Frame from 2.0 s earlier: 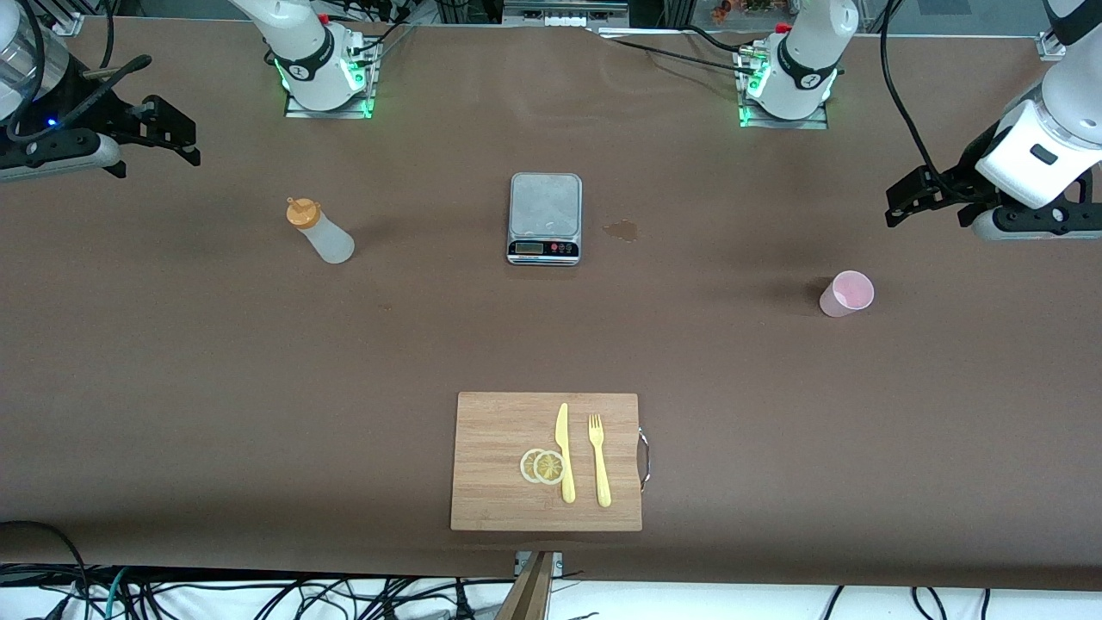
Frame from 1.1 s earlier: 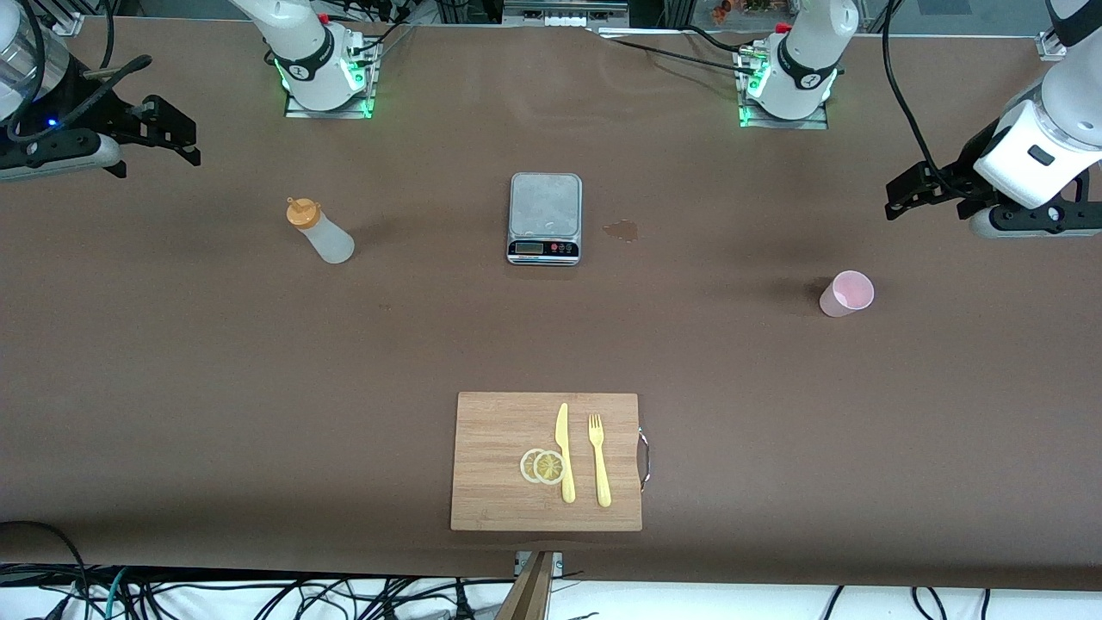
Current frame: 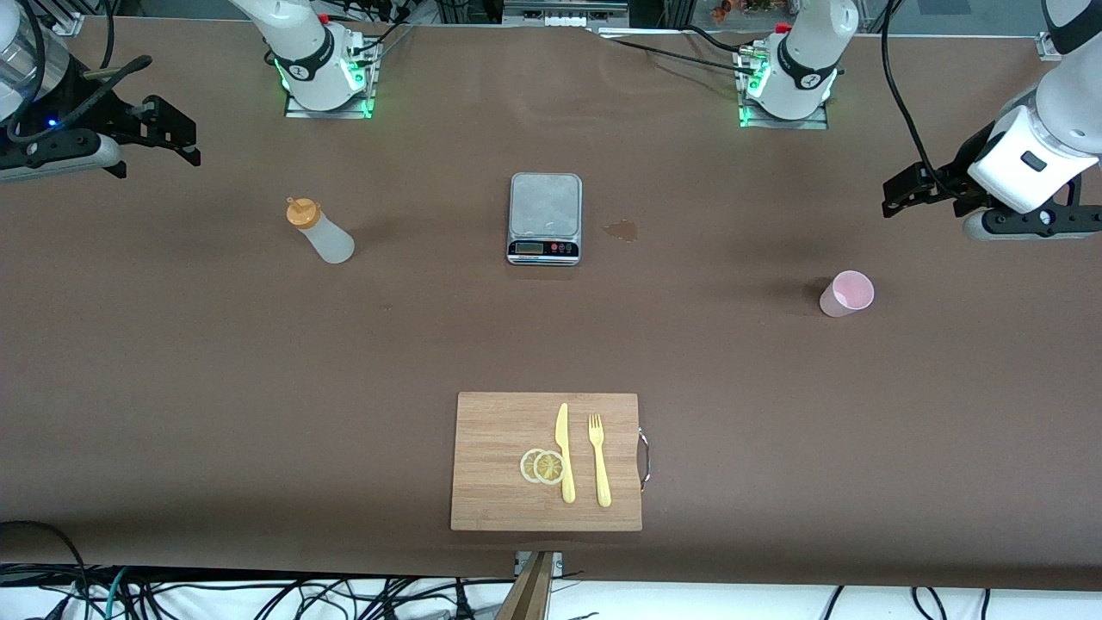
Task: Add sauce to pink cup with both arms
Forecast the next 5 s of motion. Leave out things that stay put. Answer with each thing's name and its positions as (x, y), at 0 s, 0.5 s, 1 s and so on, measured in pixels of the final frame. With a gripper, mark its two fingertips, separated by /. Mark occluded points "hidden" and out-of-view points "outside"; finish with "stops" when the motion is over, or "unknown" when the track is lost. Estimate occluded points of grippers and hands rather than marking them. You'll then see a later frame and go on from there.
pink cup: (845, 294) (845, 294) (845, 294) (845, 294) (845, 294) (845, 294) (842, 292) (834, 286) (826, 280) (721, 243) (610, 205)
robot's left gripper: (887, 210)/(952, 208) (885, 208)/(950, 210) (906, 218)/(970, 227) (886, 271)/(939, 294) (869, 288)/(914, 314) (856, 291)/(896, 316) (850, 296)/(876, 313) (863, 305)/(864, 306) (850, 295)/(851, 297) (738, 250)/(740, 251) (626, 203)/(628, 204)

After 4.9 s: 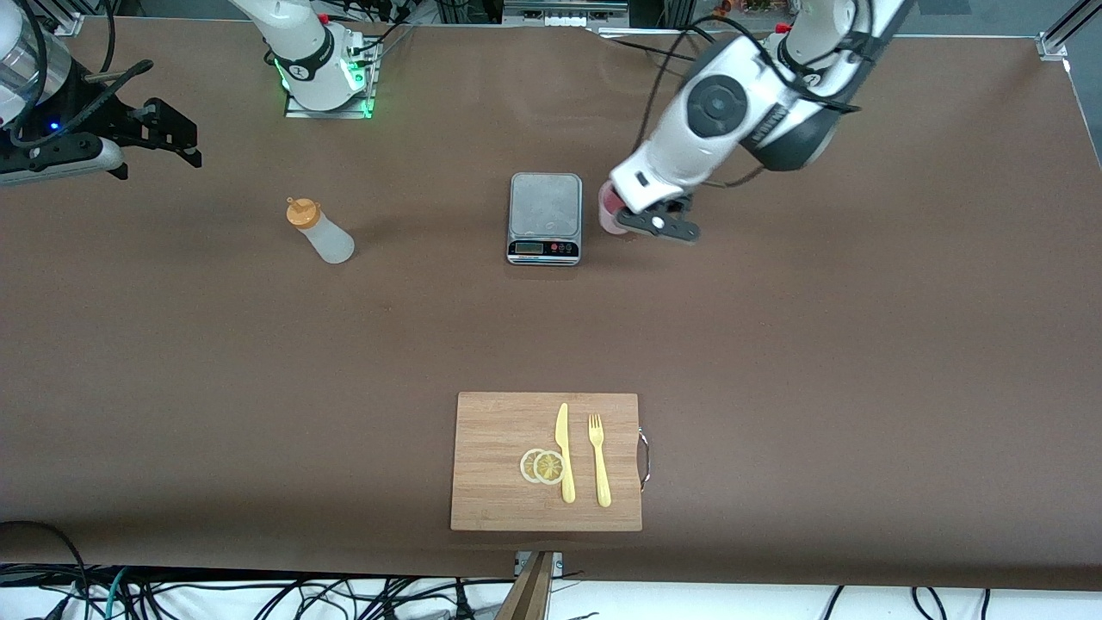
pink cup: (616, 207) (561, 195) (554, 200) stops
robot's left gripper: (638, 208)/(640, 209) (578, 194)/(580, 194) (570, 201)/(572, 201) (558, 201)/(582, 202) (557, 189)/(604, 190) (623, 174)/(677, 174) (737, 176)/(797, 175) (863, 175)/(929, 179) (879, 174)/(946, 180) (870, 193)/(936, 200) (866, 173)/(933, 180)
robot's right gripper: (127, 173)/(196, 162) (127, 173)/(195, 163) (127, 173)/(195, 163) (127, 173)/(195, 163) (127, 174)/(195, 163) (137, 178)/(204, 167) (153, 197)/(217, 186) (175, 214)/(235, 201) (182, 209)/(238, 181) (184, 218)/(226, 174) (201, 236)/(217, 183)

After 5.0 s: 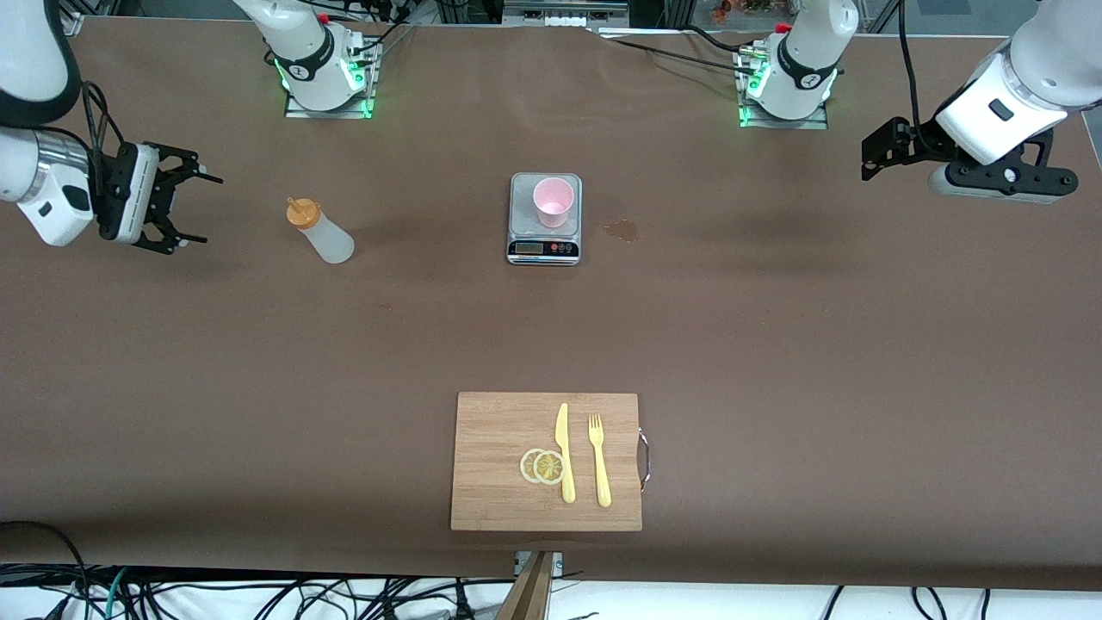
sauce bottle with orange cap: (322, 232) (322, 232) (322, 232) (322, 232) (322, 232) (322, 232) (325, 231) (330, 236) (343, 240) (366, 241) (394, 234)
robot's right gripper: (202, 237)/(218, 183) (243, 245)/(237, 195) (289, 241)/(277, 201) (306, 244)/(296, 205) (318, 247)/(309, 208) (333, 249)/(323, 210) (347, 247)/(336, 209) (353, 237)/(347, 218) (363, 238)/(358, 224) (382, 246)/(378, 234) (422, 248)/(420, 235)

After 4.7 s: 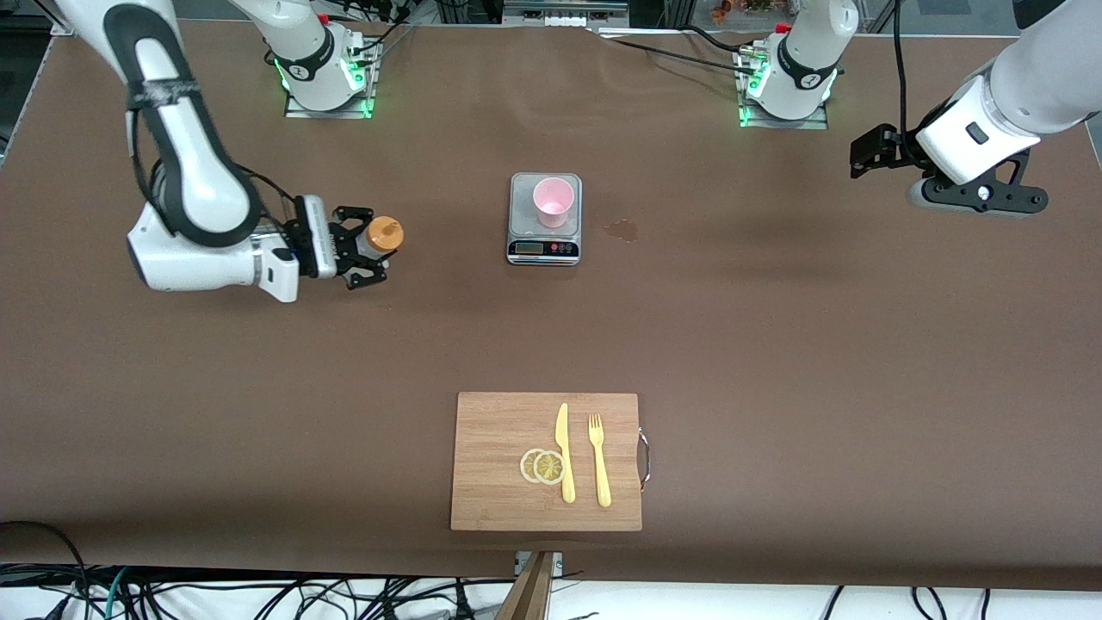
sauce bottle with orange cap: (377, 241) (408, 228) (438, 215) (466, 204) (474, 200) (483, 194) (487, 192) (489, 191) (492, 191) (488, 193) (470, 201)
robot's right gripper: (400, 252)/(397, 239) (433, 243)/(433, 229) (455, 228)/(456, 215) (470, 215)/(472, 203) (476, 217)/(477, 205) (480, 210)/(482, 198) (476, 210)/(477, 198) (480, 208)/(482, 196) (484, 209)/(485, 197) (483, 207)/(485, 196) (473, 212)/(476, 199)

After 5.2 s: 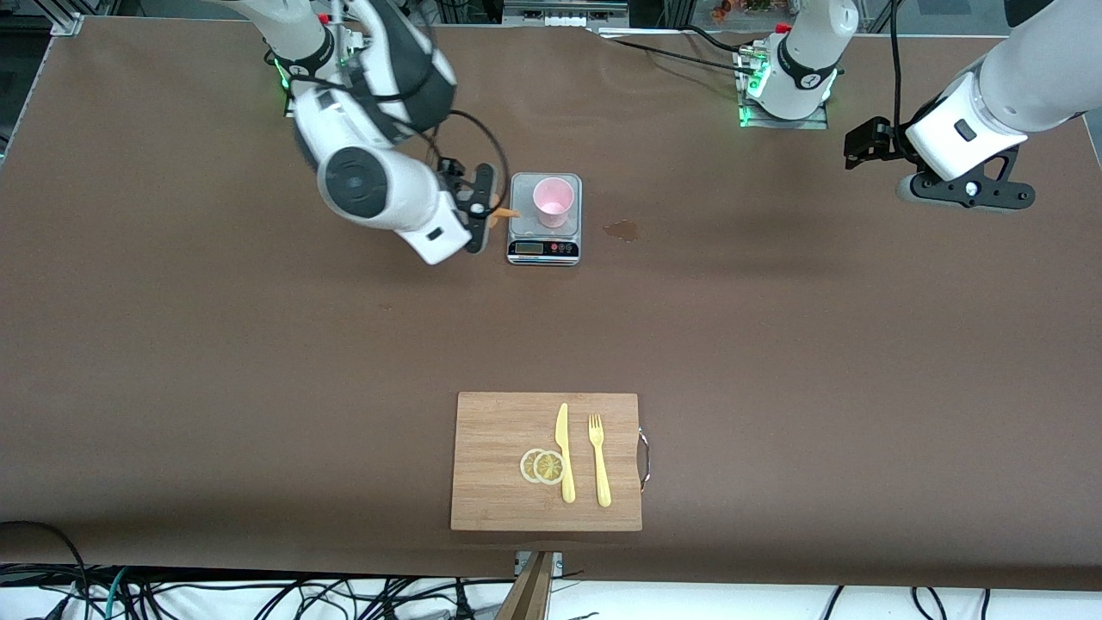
sauce bottle with orange cap: (455, 208) (385, 222) (349, 228) (337, 233) (326, 238) (317, 236) stops
robot's right gripper: (456, 216)/(458, 202) (404, 228)/(403, 214) (360, 233)/(355, 218) (361, 236)/(355, 224) (350, 231)/(343, 220) (341, 234)/(330, 216) (324, 247)/(300, 210) (279, 260)/(253, 223) (209, 260)/(184, 214) (170, 243)/(165, 184) (148, 227)/(176, 172)

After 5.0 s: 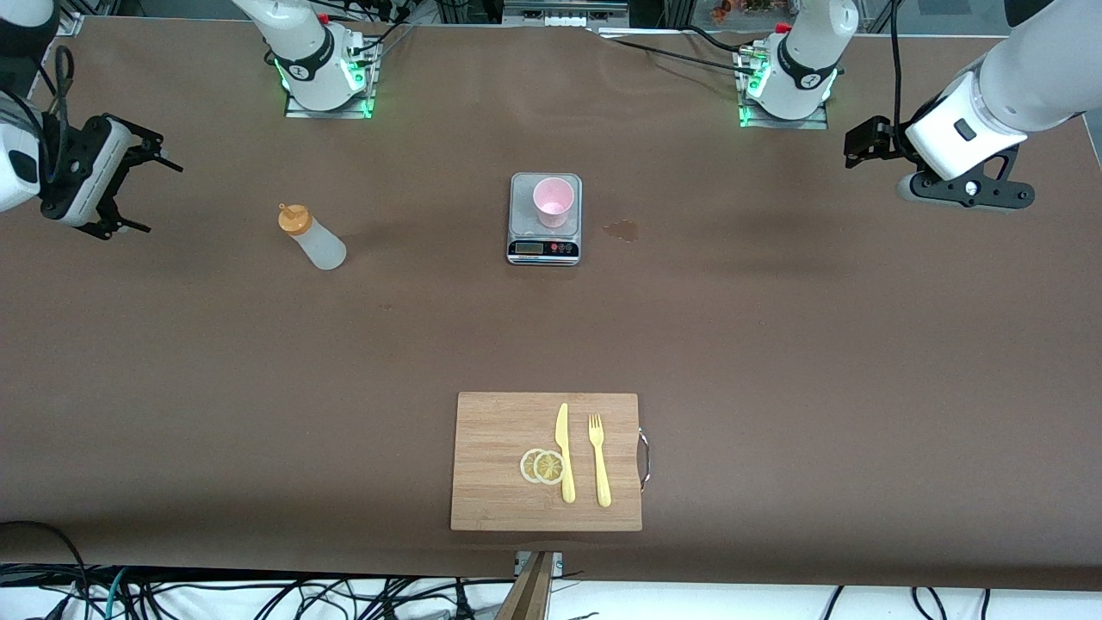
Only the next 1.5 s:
robot's right gripper: (147, 227)/(176, 172) (130, 214)/(191, 185) (132, 200)/(198, 184) (123, 197)/(191, 182)

